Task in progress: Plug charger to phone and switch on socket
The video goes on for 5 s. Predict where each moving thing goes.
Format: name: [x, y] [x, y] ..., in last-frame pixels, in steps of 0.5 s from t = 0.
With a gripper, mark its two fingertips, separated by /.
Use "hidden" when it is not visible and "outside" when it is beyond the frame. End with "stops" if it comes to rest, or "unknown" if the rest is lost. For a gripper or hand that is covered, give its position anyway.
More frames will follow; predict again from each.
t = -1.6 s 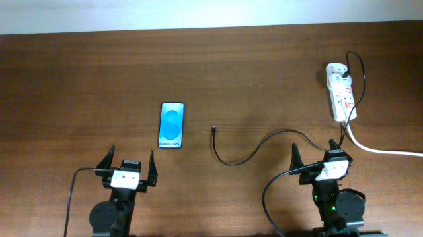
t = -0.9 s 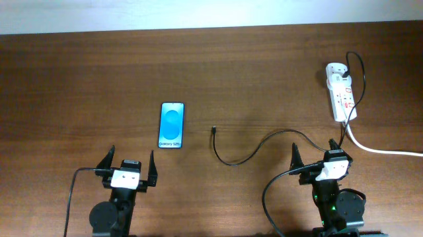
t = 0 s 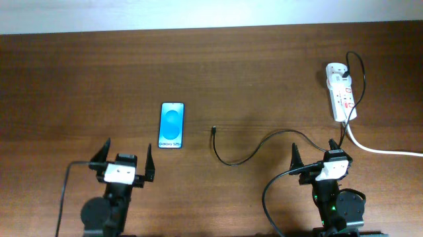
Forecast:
blue-screen smartphone: [171, 125] [171, 125] [171, 125] [171, 125] [171, 125] [169, 124] [167, 117] [166, 110] [165, 109] [161, 109] [158, 104]
robot's left gripper: [111, 141]/[149, 146] [132, 100]/[164, 111] [152, 109]/[180, 113] [157, 119]/[185, 119] [157, 125]/[185, 125] [159, 124]/[181, 124] [156, 115]/[178, 115] [158, 107]/[181, 107] [153, 107]/[175, 104] [154, 108]/[176, 103] [152, 109]/[164, 91]
robot's right gripper: [295, 144]/[330, 140] [295, 144]/[330, 140] [295, 144]/[330, 140] [295, 144]/[330, 140] [295, 144]/[330, 140] [295, 144]/[330, 140] [295, 144]/[330, 140] [295, 144]/[330, 140] [293, 142]/[328, 137] [281, 125]/[312, 118] [256, 113]/[278, 102]

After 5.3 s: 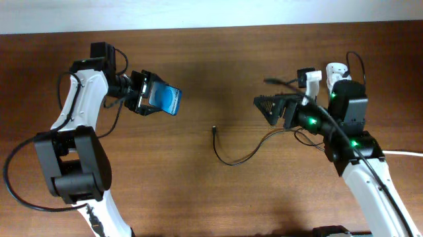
blue-screen smartphone: [159, 96] [173, 93] [184, 87] [188, 79] [188, 79] [187, 81] [191, 83] [197, 85] [199, 84] [221, 81] [228, 69]
robot's left gripper: [162, 108]/[167, 85] [170, 102]/[175, 78] [191, 100]/[197, 77] [188, 86]/[195, 63] [190, 90]/[196, 66] [186, 93]/[190, 69] [194, 96]/[200, 71] [202, 98]/[208, 74] [202, 98]/[209, 74] [200, 84]/[202, 79] [202, 75]/[207, 65]
robot's right gripper: [256, 100]/[275, 97] [246, 99]/[265, 105] [232, 92]/[254, 99] [209, 82]/[233, 87] [203, 86]/[227, 90] [223, 73]/[244, 81] [202, 86]/[220, 89] [202, 91]/[213, 92] [208, 90]/[208, 90] [225, 82]/[225, 82] [229, 71]/[230, 71]

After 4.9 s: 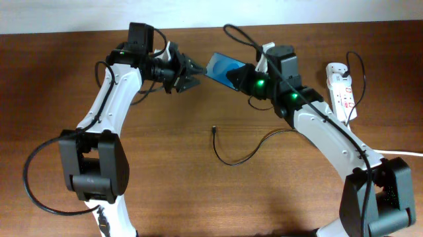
blue-screen smartphone: [230, 72] [220, 56] [209, 63] [211, 61] [211, 60] [209, 58] [196, 56] [194, 55] [170, 49] [154, 45] [145, 43]
robot's left gripper: [200, 80]/[206, 70] [189, 65]/[196, 51] [192, 59]/[196, 46] [201, 57]/[203, 46] [202, 53]/[203, 49] [202, 52]/[202, 49] [190, 48]/[190, 48] [188, 48]/[188, 47] [165, 43]/[165, 43] [136, 39]/[136, 39] [139, 39]/[138, 39]
robot's right gripper: [229, 74]/[230, 74] [221, 59]/[221, 59] [208, 64]/[208, 64] [209, 62]/[209, 62] [207, 60]/[207, 60] [201, 61]/[208, 72] [222, 74]/[235, 82] [227, 116]/[237, 118] [216, 130]/[224, 132] [212, 135]/[219, 136] [212, 139]/[214, 139]

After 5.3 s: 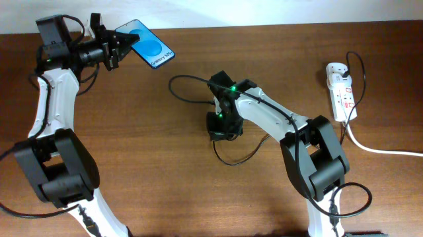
blue-screen smartphone: [145, 43] [146, 44] [146, 44] [149, 44] [149, 44] [152, 46] [153, 46] [153, 45] [154, 45] [156, 46] [159, 46]
black charger cable: [297, 132] [299, 131] [305, 125] [297, 124] [297, 124] [297, 124] [297, 124] [298, 124] [298, 122] [293, 120] [289, 116]
robot's left gripper: [139, 39]/[139, 39] [139, 39]/[139, 39] [140, 39]/[140, 39] [142, 39]/[142, 39] [142, 39]/[142, 39] [145, 40]/[145, 40] [147, 40]/[147, 39] [147, 40]/[147, 39] [147, 40]/[147, 40] [153, 39]/[153, 39] [153, 39]/[153, 39]
robot's right gripper: [212, 139]/[215, 139] [214, 155]/[222, 154] [234, 132]/[239, 132] [229, 102]/[238, 103] [224, 107]/[235, 106] [219, 112]/[229, 111] [210, 118]/[220, 116] [213, 116]/[220, 115] [221, 118]/[221, 118] [207, 104]/[207, 104] [218, 91]/[218, 91]

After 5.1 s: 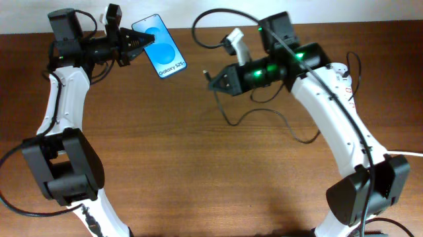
blue-screen smartphone: [159, 46] [171, 51] [176, 54] [176, 55] [176, 55] [176, 55] [177, 56] [178, 56] [178, 55] [178, 54] [183, 57]
robot's left gripper: [155, 39]/[155, 39] [167, 40]/[167, 40] [171, 47]/[171, 47] [171, 47]/[171, 47] [171, 48]/[171, 48] [171, 48]/[171, 48] [172, 48]/[172, 48] [173, 48]/[173, 48] [174, 48]/[174, 48] [174, 48]/[174, 48] [183, 50]/[183, 50]
robot's right gripper: [209, 86]/[209, 86] [194, 98]/[194, 98] [191, 101]/[191, 101] [193, 100]/[193, 100] [193, 100]/[193, 100] [195, 96]/[195, 96] [194, 96]/[195, 96] [195, 96]/[195, 96] [195, 95]/[195, 95] [194, 92]/[194, 92] [200, 89]/[204, 88]

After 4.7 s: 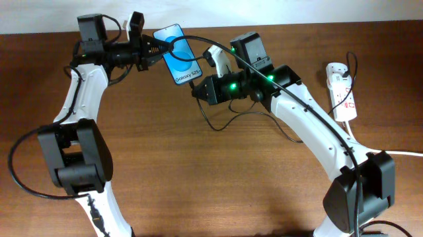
blue-screen smartphone: [178, 54] [187, 58] [187, 66] [180, 83] [178, 100] [180, 103] stops
black charger cable: [282, 115] [283, 117] [283, 118] [280, 120] [278, 123] stops
robot's left gripper: [174, 47]/[174, 47] [186, 51]/[186, 51] [185, 52]/[185, 51] [174, 76]/[174, 75] [176, 92]/[176, 92] [170, 98]/[173, 97] [168, 99]/[175, 96] [152, 73]/[162, 71] [124, 46]/[155, 44] stops
robot's right gripper: [194, 92]/[194, 92] [215, 84]/[221, 83] [254, 85]/[264, 86] [258, 87]/[268, 88] [263, 89]/[273, 89] [263, 89]/[274, 89] [264, 90]/[275, 90] [273, 87]/[288, 88] [372, 77]/[395, 93] [368, 80]/[387, 95] [349, 89]/[368, 102]

